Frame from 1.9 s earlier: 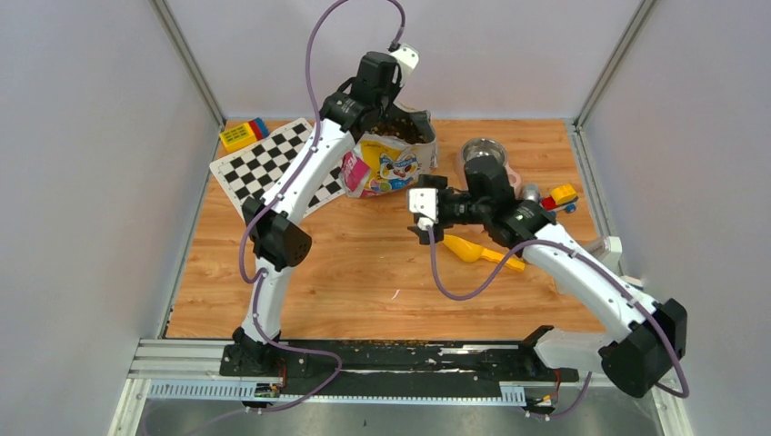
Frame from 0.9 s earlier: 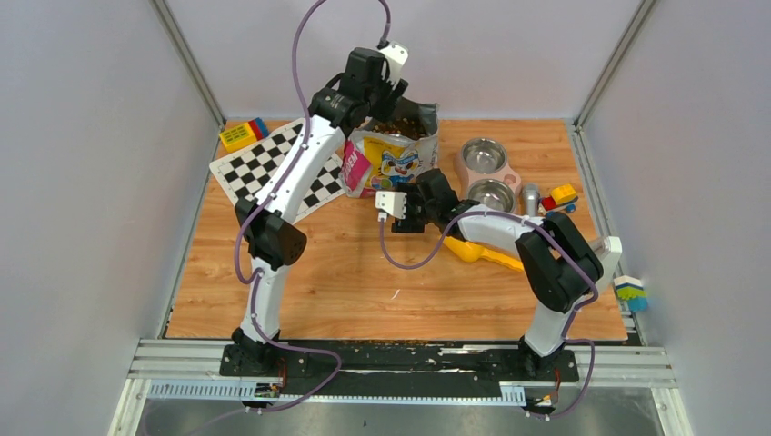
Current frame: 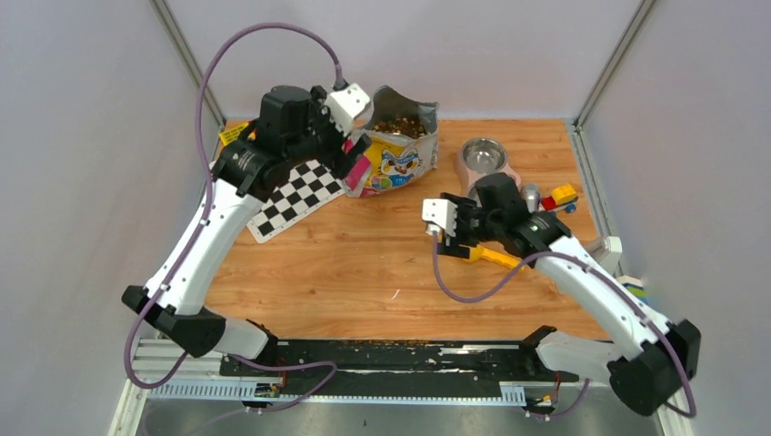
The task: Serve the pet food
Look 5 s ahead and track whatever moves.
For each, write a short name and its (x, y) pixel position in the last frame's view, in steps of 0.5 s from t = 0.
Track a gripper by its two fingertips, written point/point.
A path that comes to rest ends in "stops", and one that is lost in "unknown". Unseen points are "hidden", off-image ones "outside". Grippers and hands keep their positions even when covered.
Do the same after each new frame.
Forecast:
yellow plastic scoop: (478, 252) (478, 252) (476, 247) (471, 234) (465, 221) (456, 191) (446, 161) (434, 156) (423, 161) (416, 165) (413, 166)
robot's left gripper: (335, 124)/(363, 153) (342, 190)/(358, 222) (347, 191)/(363, 222) (348, 191)/(364, 221) (356, 137)/(380, 165) (388, 161)/(409, 175) (391, 171)/(404, 166) (382, 159)/(392, 154) (377, 162)/(387, 158) (378, 161)/(380, 161) (378, 162)/(378, 162)
robot's right gripper: (438, 245)/(441, 215) (489, 260)/(496, 240) (489, 267)/(495, 251) (489, 262)/(492, 255) (481, 227)/(485, 219) (474, 165)/(479, 157) (474, 153)/(479, 147) (452, 157)/(455, 152) (444, 160)/(446, 156) (439, 162)/(440, 158) (434, 165)/(441, 149)

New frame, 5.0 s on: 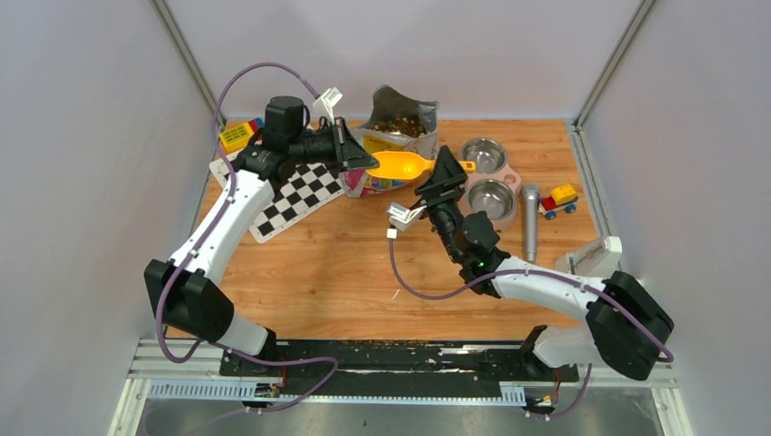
yellow plastic scoop: (413, 166) (406, 159) (408, 174) (407, 188) (408, 188) (407, 186) (408, 188) (431, 159) (455, 148) (467, 143) (467, 142)
robot's left gripper: (377, 163)/(377, 163) (370, 156)/(370, 156) (371, 165)/(371, 165) (374, 176)/(374, 176) (376, 176)/(376, 176) (375, 174)/(375, 174) (371, 170)/(375, 175) (333, 109)/(353, 123) (340, 100)/(364, 106) (365, 95)/(389, 105) (363, 93)/(386, 104)
robot's right gripper: (433, 166)/(441, 148) (416, 212)/(430, 166) (432, 250)/(437, 200) (432, 231)/(440, 186) (432, 221)/(438, 187) (433, 201)/(436, 190) (432, 203)/(435, 192) (453, 181)/(459, 172) (475, 175)/(483, 167) (483, 171)/(492, 163) (485, 171)/(494, 164)

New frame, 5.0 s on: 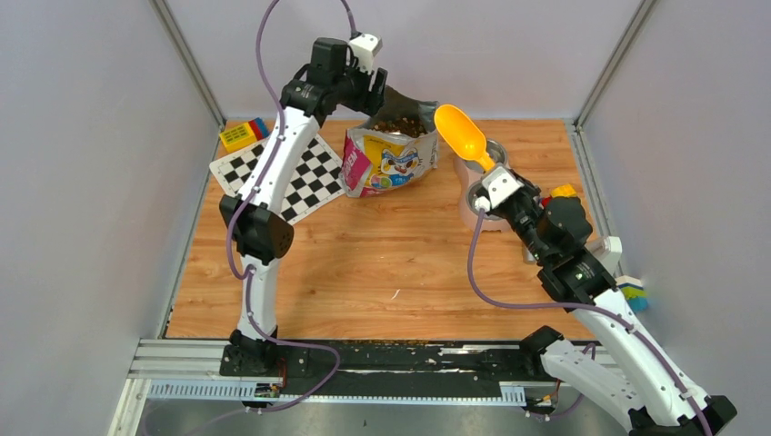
colourful pet food bag: (392, 146) (392, 146) (392, 146) (394, 152) (397, 159) (399, 160) (400, 162) (403, 166) (407, 170) stops
yellow plastic scoop: (467, 142) (466, 145) (467, 148) (471, 155) (457, 167) (453, 173) (451, 172) (444, 177) (431, 182) (423, 184) (420, 184)
robot's left gripper: (363, 93)/(386, 103) (375, 98)/(385, 103) (387, 106)/(387, 106) (398, 123)/(398, 123) (404, 139)/(404, 139) (398, 133)/(398, 133) (398, 133)/(398, 133) (408, 148)/(408, 148) (415, 160)/(415, 160) (418, 166)/(418, 166) (417, 166)/(417, 166)
robot's right gripper: (485, 171)/(494, 164) (484, 174)/(492, 166) (488, 177)/(497, 168) (496, 181)/(503, 172) (482, 191)/(489, 182) (478, 198)/(484, 189) (476, 189)/(483, 181) (473, 205)/(479, 196) (473, 214)/(478, 205) (472, 221)/(476, 211) (468, 217)/(472, 208)

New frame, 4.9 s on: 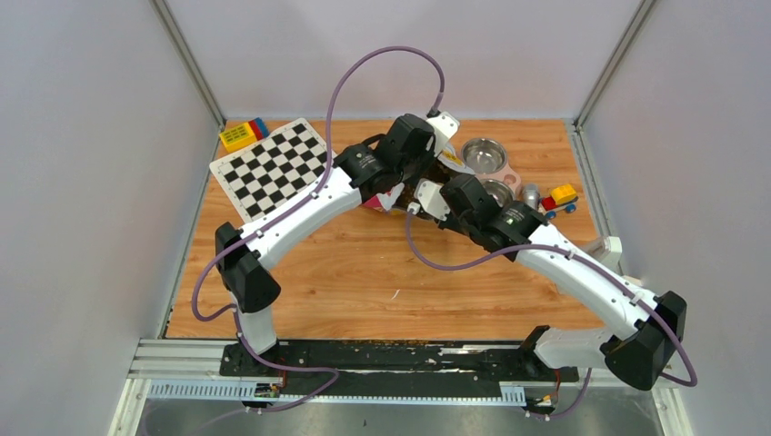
yellow plastic scoop: (420, 184) hidden hidden hidden hidden (436, 186) (447, 198) (432, 189) (426, 181) stops
robot's left gripper: (417, 166)/(417, 166) (413, 162)/(413, 162) (407, 158)/(407, 158) (405, 155)/(405, 155) (407, 156)/(407, 156) (413, 162)/(413, 162) (417, 166)/(417, 166) (414, 164)/(414, 164) (405, 157)/(405, 157) (398, 150)/(398, 150) (399, 150)/(399, 150)
robot's right gripper: (469, 218)/(473, 209) (461, 214)/(466, 205) (452, 209)/(456, 201) (446, 207)/(451, 199) (443, 208)/(448, 200) (458, 210)/(462, 201) (464, 215)/(464, 206) (445, 208)/(447, 200) (440, 204)/(444, 196) (439, 198)/(445, 190) (442, 195)/(448, 188)

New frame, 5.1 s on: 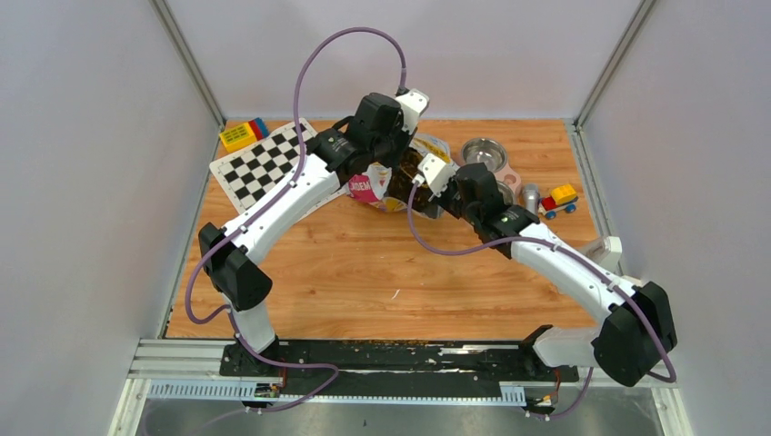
yellow plastic scoop: (423, 177) (423, 181) hidden hidden (422, 182) (423, 187) (426, 188) (428, 189) (425, 187) (424, 180) (455, 158)
robot's left gripper: (400, 150)/(400, 150) (401, 152)/(401, 152) (400, 153)/(400, 153) (396, 151)/(396, 151) (393, 147)/(393, 147) (393, 147)/(393, 147) (393, 148)/(393, 148) (387, 143)/(387, 143) (381, 137)/(381, 137) stops
robot's right gripper: (443, 194)/(449, 187) (452, 201)/(456, 193) (433, 202)/(437, 194) (431, 201)/(437, 194) (440, 199)/(447, 193) (435, 212)/(442, 207) (435, 213)/(441, 208) (441, 211)/(448, 205) (443, 210)/(449, 203) (446, 205)/(452, 197) (468, 185)/(476, 178)

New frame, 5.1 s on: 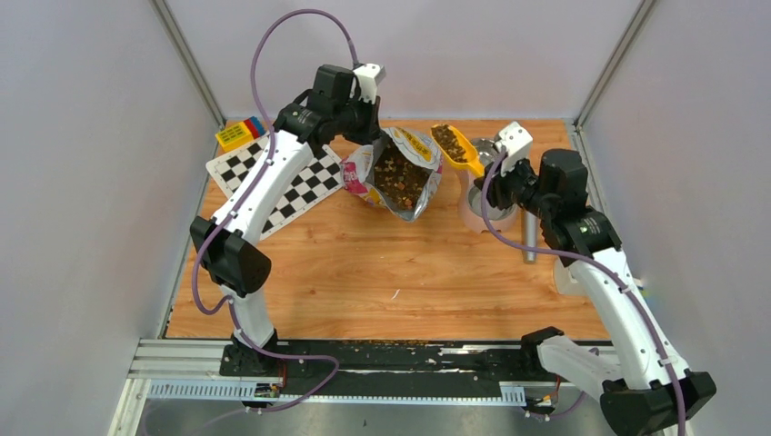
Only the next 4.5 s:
yellow plastic scoop: (461, 153) (494, 145) (506, 155) (501, 156) hidden hidden (498, 154) (498, 151) hidden (493, 122)
robot's right gripper: (475, 180)/(484, 175) (509, 167)/(518, 162) (517, 180)/(525, 176) (512, 179)/(519, 173) (515, 176)/(520, 170) (511, 171)/(515, 163) (511, 163)/(512, 155) (510, 158)/(509, 150) (526, 159)/(530, 151) (504, 149)/(512, 141)

